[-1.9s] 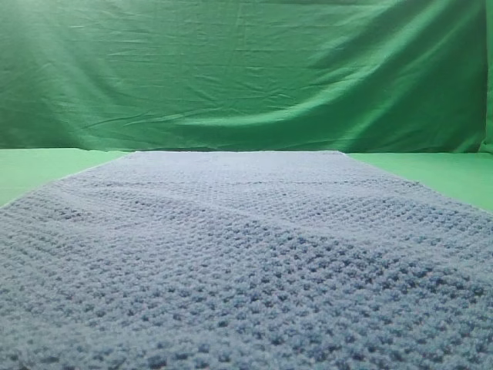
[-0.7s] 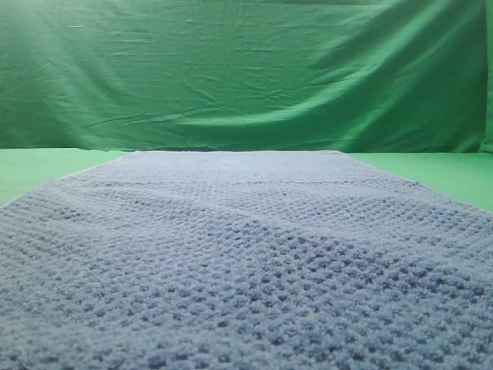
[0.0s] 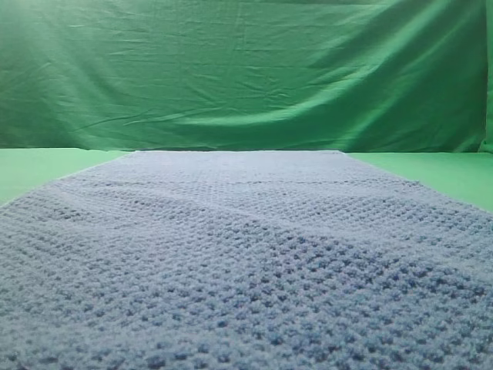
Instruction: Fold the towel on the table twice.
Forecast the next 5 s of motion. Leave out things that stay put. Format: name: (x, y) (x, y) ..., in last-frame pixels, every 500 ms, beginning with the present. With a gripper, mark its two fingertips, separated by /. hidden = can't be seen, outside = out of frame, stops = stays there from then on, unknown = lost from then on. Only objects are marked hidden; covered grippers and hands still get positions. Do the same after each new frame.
blue knitted towel: (246, 264) (246, 264) (246, 264) (246, 264) (246, 264) (246, 264) (246, 264) (246, 264) (246, 264) (246, 263) (246, 249)
left black gripper: outside outside outside outside (0, 106)/(45, 95) (13, 123)/(69, 114) (15, 149)/(100, 139) (21, 177)/(101, 173) (32, 183)/(97, 184) (70, 177)/(95, 184) (83, 178)/(95, 183)
right black gripper: outside outside outside outside (421, 111)/(491, 111) (389, 135)/(461, 135) (351, 165)/(431, 163) (351, 184)/(426, 183) (354, 184)/(416, 181) (363, 184)/(400, 174) (371, 182)/(384, 174)

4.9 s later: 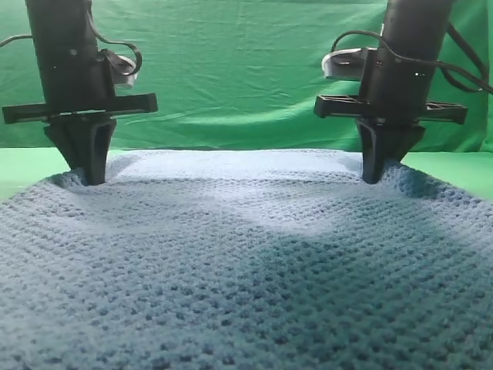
blue knitted towel: (246, 262) (242, 182) (238, 102) (239, 82) (240, 86) (242, 92) (245, 101) (245, 126) (246, 156) (246, 177) (246, 180)
left black gripper: (83, 178)/(95, 183) outside outside outside outside outside outside outside (37, 89)/(48, 91) (65, 119)/(75, 122) (79, 136)/(86, 139)
right black gripper: (371, 182)/(384, 174) outside outside outside outside outside outside outside (409, 103)/(422, 97) (369, 128)/(380, 121) (364, 147)/(374, 140)

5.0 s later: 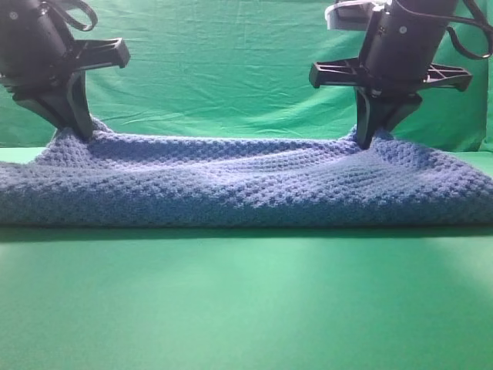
left black gripper: (79, 136)/(86, 139) (49, 74)/(98, 71) outside outside outside outside outside outside outside outside outside
right black gripper: (364, 147)/(374, 140) (355, 88)/(415, 85) (393, 15)/(438, 15) outside outside outside outside outside outside outside outside

